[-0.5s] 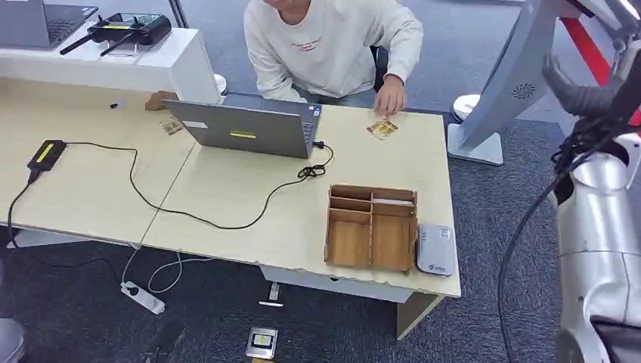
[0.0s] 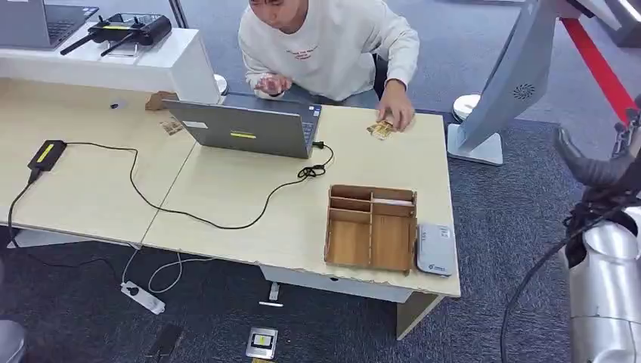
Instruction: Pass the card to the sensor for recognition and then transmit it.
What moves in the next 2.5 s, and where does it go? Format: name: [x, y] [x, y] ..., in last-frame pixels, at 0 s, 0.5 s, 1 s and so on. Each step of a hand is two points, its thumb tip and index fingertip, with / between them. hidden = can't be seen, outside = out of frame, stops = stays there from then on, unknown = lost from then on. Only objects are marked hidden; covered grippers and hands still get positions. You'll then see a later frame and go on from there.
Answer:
yellow patterned card: [383, 128] [384, 128] [384, 121] [372, 99] [356, 118] [387, 150]
human hand on the left: [289, 82]/[278, 81] [291, 74]/[278, 69] [294, 69]/[285, 61] [306, 77]/[310, 73] [296, 91]/[292, 94] [264, 80]/[248, 77]
human hand on the right: [380, 119]/[396, 127] [387, 120]/[396, 127] [390, 115]/[395, 120] [376, 91]/[380, 97] [361, 114]/[360, 122] [393, 152]/[392, 158]
five-fingered robot hand: [560, 128]/[619, 125] [538, 163]/[597, 153] [521, 205]/[578, 190] [525, 270]/[581, 263] [536, 323]/[596, 312] [522, 348]/[578, 327]

